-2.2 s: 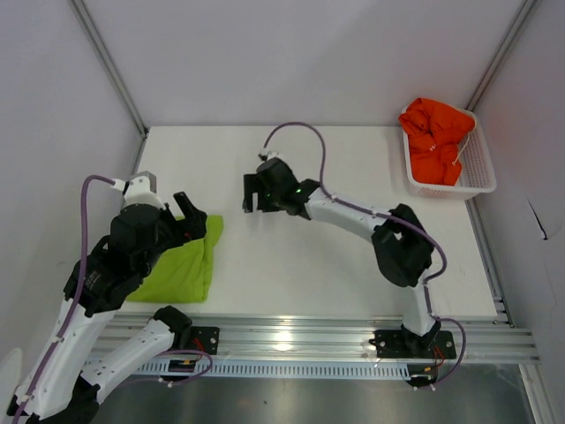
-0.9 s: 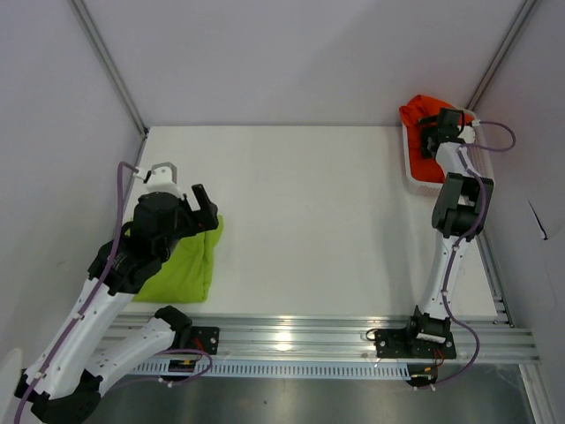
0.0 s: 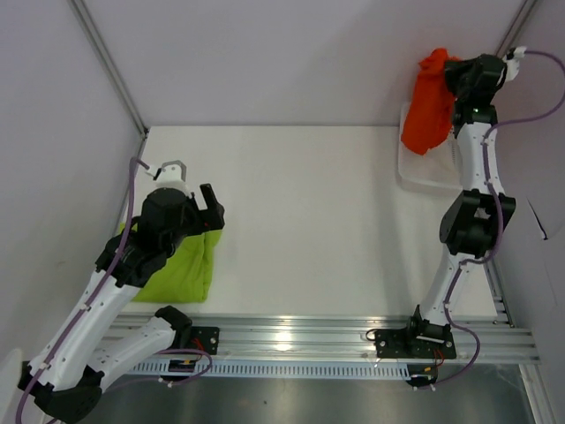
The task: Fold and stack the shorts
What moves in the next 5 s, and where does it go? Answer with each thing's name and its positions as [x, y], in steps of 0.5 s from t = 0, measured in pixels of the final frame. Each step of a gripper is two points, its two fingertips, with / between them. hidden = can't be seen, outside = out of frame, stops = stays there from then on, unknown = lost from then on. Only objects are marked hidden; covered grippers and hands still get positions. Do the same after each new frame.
orange shorts: [431, 102] [371, 155] [311, 205] [285, 255] [293, 260] [305, 221] [313, 196] [313, 196] [314, 194] [309, 190] [305, 205]
robot's left gripper: [188, 212]/[221, 207] [186, 212]/[219, 207] [185, 212]/[217, 206] [183, 212]/[216, 206] [184, 212]/[216, 206] [202, 215]/[234, 211] [245, 234]/[272, 231] [265, 245]/[288, 242] [282, 235]/[282, 235] [258, 197]/[258, 197] [260, 263]/[260, 263]
robot's right gripper: [447, 63]/[447, 63] [421, 15]/[421, 15] [310, 157]/[310, 157] [276, 223]/[276, 223] [308, 143]/[319, 146] [317, 170]/[336, 171] [353, 204]/[370, 208] [345, 202]/[359, 206] [350, 206]/[360, 209] [349, 209]/[360, 213] [337, 181]/[351, 186]

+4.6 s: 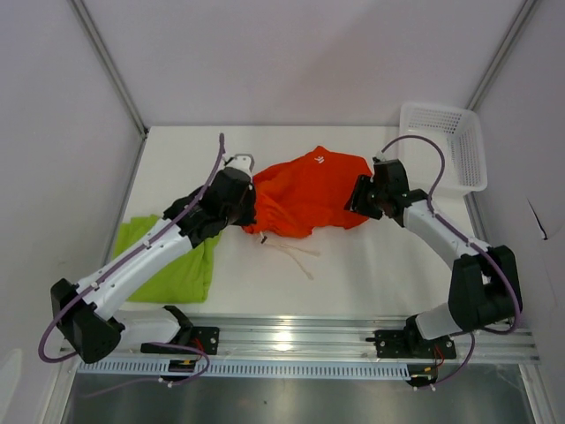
orange shorts: [308, 193] [304, 209] [299, 217] [299, 220] stops
robot's left gripper: [254, 212]/[254, 212] [265, 279]/[265, 279] [288, 307]/[288, 307] [294, 309]/[294, 309] [281, 301]/[281, 301] [282, 305]/[282, 305] [281, 308]/[281, 308] [281, 310]/[281, 310] [280, 310]/[280, 310] [268, 304]/[268, 304] [246, 290]/[246, 290]
robot's right gripper: [346, 207]/[357, 211] [333, 170]/[348, 175] [299, 175]/[316, 178] [300, 184]/[300, 184] [352, 172]/[352, 172] [364, 225]/[382, 234] [379, 208]/[392, 216] [376, 203]/[386, 213] [379, 208]/[383, 211] [385, 215]/[385, 215] [384, 211]/[385, 214]

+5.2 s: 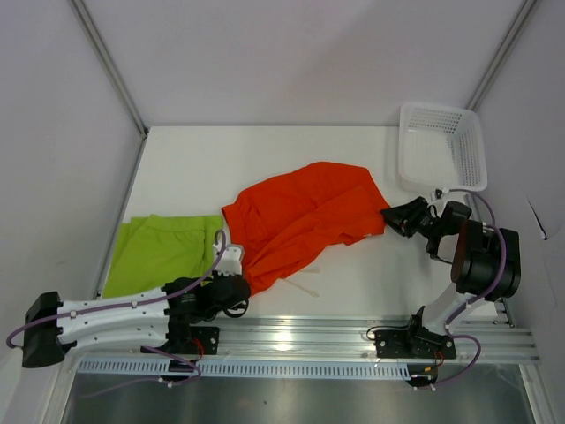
orange shorts: [302, 219] [301, 219] [300, 219] [304, 215] [323, 204] [320, 195] [330, 214] [317, 206] [337, 217] [326, 146] [300, 198]
robot's left gripper: [243, 290]/[243, 290] [238, 284]/[238, 284] [237, 282]/[237, 282] [240, 276]/[240, 276] [238, 238]/[238, 238] [201, 200]/[201, 200] [192, 176]/[192, 176] [178, 173]/[178, 173] [203, 129]/[203, 129] [207, 98]/[207, 98] [156, 160]/[156, 160]
robot's right gripper: [381, 210]/[382, 215] [372, 219]/[373, 224] [368, 225]/[369, 227] [381, 206]/[381, 206] [416, 147]/[416, 147] [446, 104]/[446, 104] [466, 102]/[466, 102] [471, 104]/[471, 104] [477, 97]/[477, 97] [456, 58]/[456, 58] [477, 114]/[477, 114]

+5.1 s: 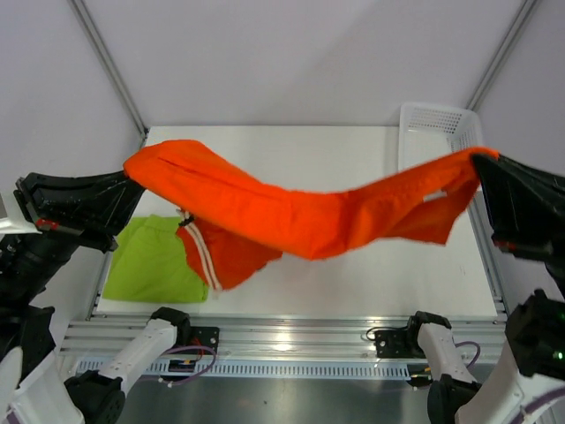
orange shorts: [296, 211] [330, 236] [304, 251] [302, 239] [306, 227] [306, 227] [306, 227] [307, 227] [308, 227] [310, 226] [312, 228]
robot's left gripper: [152, 163]/[152, 163] [223, 132]/[223, 132] [238, 185]/[238, 185] [241, 171]/[241, 171] [238, 158]/[262, 151] [229, 166]/[255, 159] [234, 165]/[252, 158] [244, 161]/[253, 157] [252, 159]/[254, 158] [253, 157]/[253, 157] [244, 153]/[244, 153]
robot's right gripper: [485, 140]/[485, 140] [441, 92]/[441, 92] [405, 187]/[405, 187] [390, 171]/[390, 171] [384, 119]/[397, 134] [345, 152]/[364, 157] [327, 195]/[346, 193] [339, 192]/[346, 191] [352, 199]/[352, 199] [399, 216]/[399, 216] [397, 234]/[403, 238]

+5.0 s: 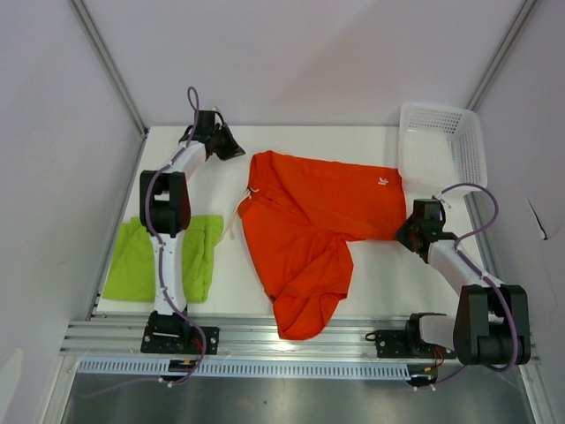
orange shorts: [313, 228] [313, 228] [313, 228] [313, 228] [314, 230] [316, 231] [321, 234] [330, 240] stops
robot's left gripper: [244, 153]/[244, 153] [235, 167]/[245, 160] [238, 197]/[253, 189] [244, 199]/[259, 191] [241, 210]/[256, 203] [241, 213]/[256, 206] [241, 215]/[253, 209] [239, 213]/[251, 207] [244, 224]/[257, 219] [245, 227]/[259, 221] [250, 224]/[263, 218]
robot's right gripper: [397, 234]/[403, 239] [353, 228]/[369, 232] [328, 266]/[349, 264] [328, 291]/[349, 285] [332, 292]/[353, 291] [348, 292]/[352, 292] [377, 256]/[377, 256] [410, 250]/[413, 252] [374, 226]/[393, 238] [305, 207]/[308, 208] [280, 209]/[280, 209]

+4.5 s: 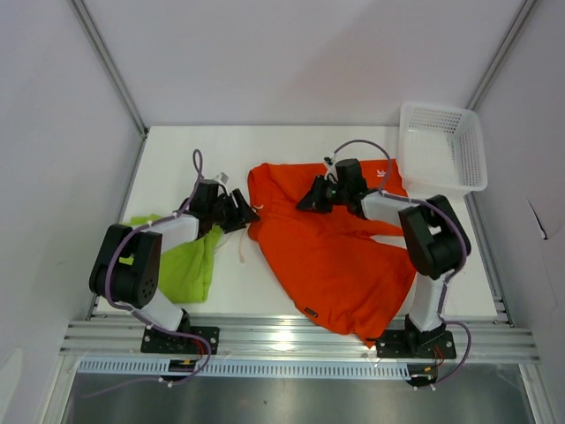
robot's left gripper: [246, 225]/[259, 219] [250, 225]/[263, 219] [236, 231]/[251, 224] [245, 242]/[259, 234] [254, 238]/[267, 229] [253, 227]/[262, 221] [261, 213]/[261, 213] [260, 207]/[286, 204] [229, 221]/[253, 212] [238, 216]/[256, 206] [246, 217]/[260, 206]
robot's right gripper: [296, 207]/[297, 208] [283, 212]/[283, 212] stops

